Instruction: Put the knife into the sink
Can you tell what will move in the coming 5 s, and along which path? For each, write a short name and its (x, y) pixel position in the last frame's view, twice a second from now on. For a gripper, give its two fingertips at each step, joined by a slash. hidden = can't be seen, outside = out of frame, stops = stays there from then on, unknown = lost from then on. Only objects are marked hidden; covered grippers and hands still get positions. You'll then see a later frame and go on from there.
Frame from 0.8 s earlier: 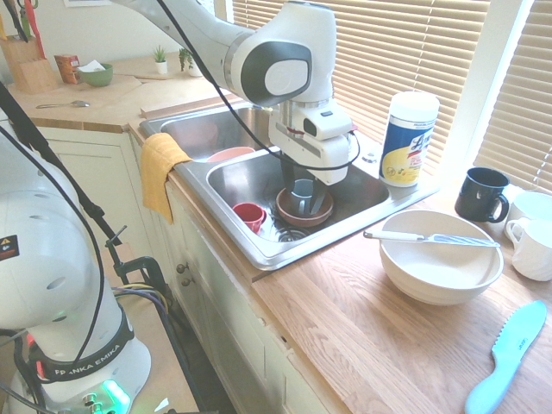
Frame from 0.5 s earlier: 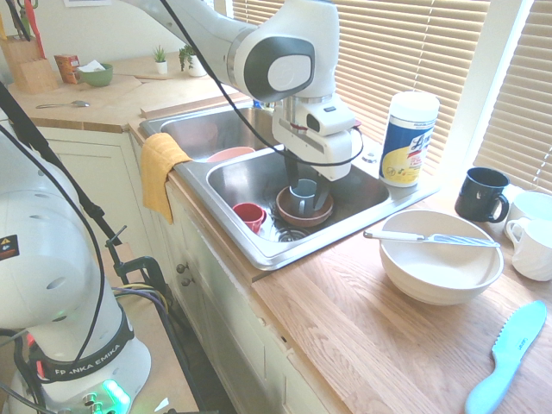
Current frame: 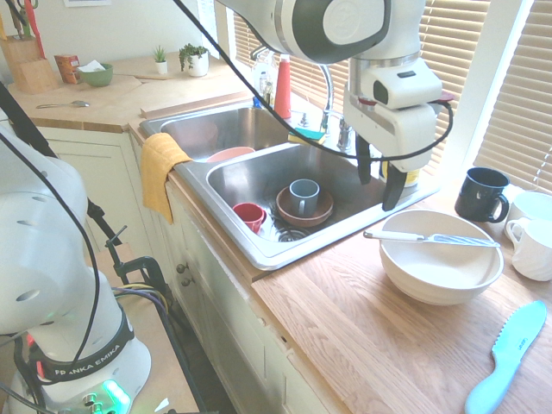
white-handled metal knife: (431, 239) (431, 239) (432, 241) (432, 242) (429, 240) (432, 213) (393, 168) (333, 150) (316, 188) (314, 205) (311, 219)
gripper: (386, 200)/(364, 176) (411, 256)/(391, 224) (417, 266)/(396, 234) (415, 255)/(400, 234) (411, 253)/(396, 232) (409, 235)/(407, 233) (388, 152)/(386, 150) (320, 153)/(318, 151) (305, 197)/(303, 195) (302, 217)/(300, 216) (302, 221)/(301, 220)

